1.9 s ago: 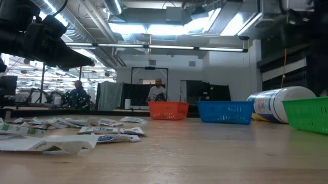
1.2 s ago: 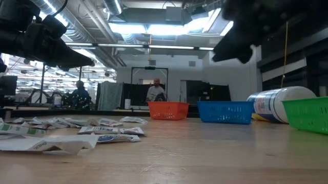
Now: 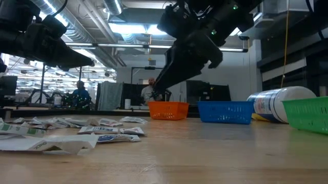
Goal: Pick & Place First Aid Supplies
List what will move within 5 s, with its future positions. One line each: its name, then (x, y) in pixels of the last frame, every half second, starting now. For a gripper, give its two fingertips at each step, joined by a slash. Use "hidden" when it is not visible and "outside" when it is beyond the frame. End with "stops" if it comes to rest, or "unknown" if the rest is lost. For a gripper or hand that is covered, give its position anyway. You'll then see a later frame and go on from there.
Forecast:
small white first aid packet: (86, 123) (86, 123) (86, 123) (86, 123) (86, 123) (88, 123) (93, 122) (101, 106) (123, 86) (146, 83) (165, 97)
robot's right gripper: (152, 89)/(151, 87) (141, 85)/(137, 80) (96, 75)/(95, 70) (74, 105)/(78, 97) (90, 121)/(92, 112) (91, 126)/(92, 119) (91, 126)/(91, 126) (103, 100)/(103, 100) (126, 68)/(126, 68) (147, 80)/(147, 80) (166, 94)/(166, 94)

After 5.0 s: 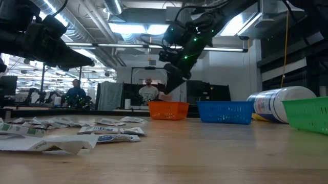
small white first aid packet: (165, 97) (166, 107) (167, 114) stops
white packet with dark print: (99, 131) (99, 131) (99, 131) (99, 131) (99, 131) (99, 131) (99, 131) (101, 129) (105, 114) (137, 84) (223, 69)
white and blue sachet: (133, 131) (133, 131) (133, 131) (133, 131) (133, 131) (133, 131) (133, 131) (133, 131) (137, 131) (140, 131) (140, 131)
robot's right gripper: (166, 94)/(166, 94) (164, 94)/(167, 94) (141, 78)/(145, 78) (125, 64)/(129, 66) (111, 76)/(112, 74) (89, 102)/(92, 95) (87, 129)/(90, 121) (95, 131)/(96, 130) (98, 124)/(98, 123) (130, 81)/(130, 81) (229, 64)/(229, 64)

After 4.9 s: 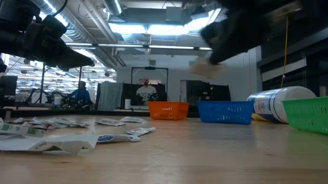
white packet with dark print: (208, 68) (285, 69) (319, 80) (324, 83) hidden hidden hidden hidden hidden hidden hidden
robot's right gripper: (208, 64)/(207, 64) (298, 63)/(298, 63) outside/(327, 79) outside/(327, 79) (324, 79)/(318, 82) (275, 75)/(269, 79) (228, 87)/(224, 88) (203, 104)/(196, 99) (160, 106)/(157, 99) (121, 108)/(121, 100) (108, 104)/(111, 98)

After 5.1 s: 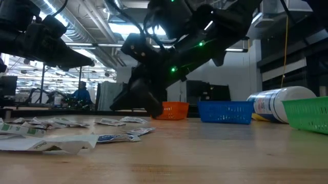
white packet with red print: (110, 122) (110, 122) (110, 122) (117, 121) (151, 111) (185, 101) (270, 93) hidden hidden hidden hidden
robot's right gripper: (110, 106)/(114, 100) (115, 111)/(120, 109) (104, 117)/(109, 115) (108, 121)/(108, 121) (121, 117)/(121, 117) (156, 100)/(156, 100) (257, 99)/(256, 100) outside outside outside outside

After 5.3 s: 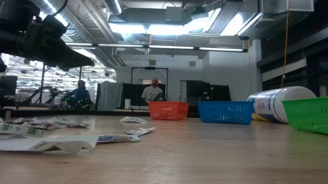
crinkled white wipe packet: (133, 120) (133, 120) (133, 120) (133, 120) (133, 120) (133, 119) (133, 119) (134, 116) (146, 107) (182, 113) (190, 114)
flat white printed packet: (134, 121) (134, 121) (134, 121) (134, 121) (134, 121) (134, 121) (133, 121) (133, 118) (144, 110) (178, 116) (187, 123)
robot's right gripper: outside outside/(322, 79) (195, 80)/(193, 81) (162, 94)/(163, 91) (133, 100)/(136, 96) (131, 109)/(135, 107) (128, 121)/(132, 121) (129, 121)/(129, 121) (144, 111)/(144, 111) (175, 116)/(175, 115) (182, 119)/(185, 112)

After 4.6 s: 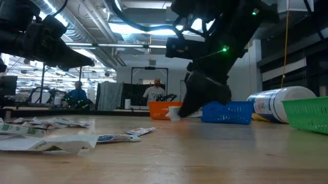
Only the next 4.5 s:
crinkled white wipe packet: (185, 112) (191, 115) (201, 92) (253, 52) (303, 136) (303, 136) (304, 136) (305, 137) (306, 138) (306, 129)
flat white printed packet: (181, 115) (189, 125) stops
robot's right gripper: (177, 114)/(178, 112) (182, 116)/(185, 110) (195, 90)/(197, 88) (246, 52)/(244, 55) (316, 4)/(309, 11) (318, 42)/(310, 46) outside/(326, 101) outside/(313, 138) outside/(310, 151) (325, 141)/(322, 140)

